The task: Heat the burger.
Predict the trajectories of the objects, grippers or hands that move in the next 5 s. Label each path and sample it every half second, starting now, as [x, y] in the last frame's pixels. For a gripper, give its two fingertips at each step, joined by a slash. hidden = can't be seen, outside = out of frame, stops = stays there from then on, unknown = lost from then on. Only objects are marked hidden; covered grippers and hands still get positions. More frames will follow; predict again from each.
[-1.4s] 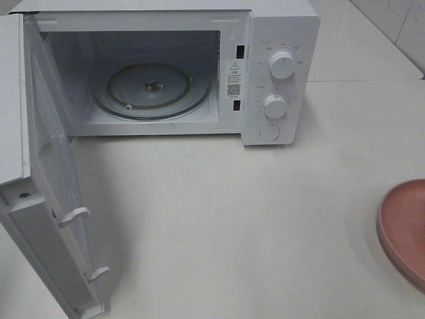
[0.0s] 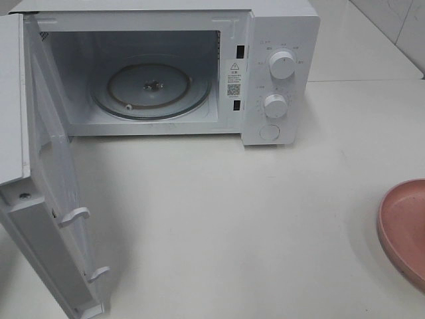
white microwave door: [40, 153] [40, 153] [81, 139] [126, 110] [134, 89] [134, 86] [134, 83] [134, 81] stops
black robot gripper: outside outside [48, 130]/[44, 165] [90, 127]/[89, 158] [137, 108]/[147, 137] [163, 83]/[180, 106] [187, 75]/[206, 96] [206, 73]/[224, 94] [204, 84]/[230, 107] [151, 130]/[223, 157] [105, 173]/[195, 202]

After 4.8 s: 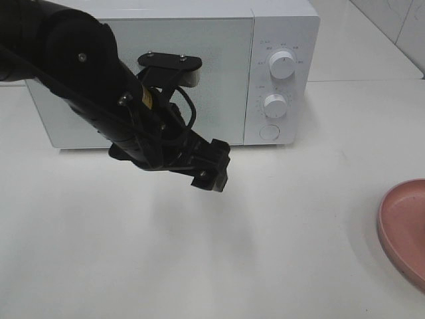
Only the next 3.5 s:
black robot gripper: [120, 157]/[219, 187] [83, 198]/[159, 226] outside outside outside outside outside outside

